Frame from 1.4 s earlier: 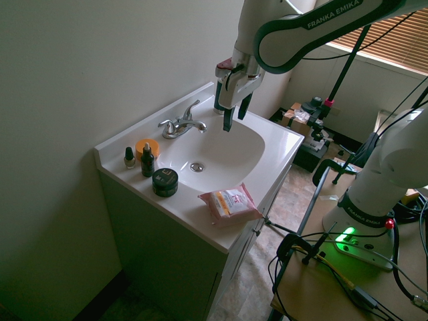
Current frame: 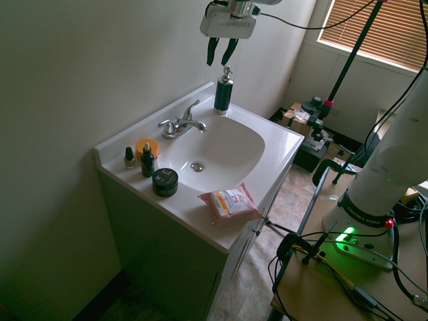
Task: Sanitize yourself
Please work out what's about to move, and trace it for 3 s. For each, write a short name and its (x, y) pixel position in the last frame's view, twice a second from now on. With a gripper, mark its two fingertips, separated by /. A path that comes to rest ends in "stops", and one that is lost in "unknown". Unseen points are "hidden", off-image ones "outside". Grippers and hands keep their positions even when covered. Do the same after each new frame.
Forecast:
robot gripper: (209, 66)/(223, 65) (218, 64)/(225, 64) (227, 64)/(230, 65) (228, 67)/(230, 68) (227, 67)/(229, 68) (224, 65)/(226, 66) (224, 77)/(226, 78)

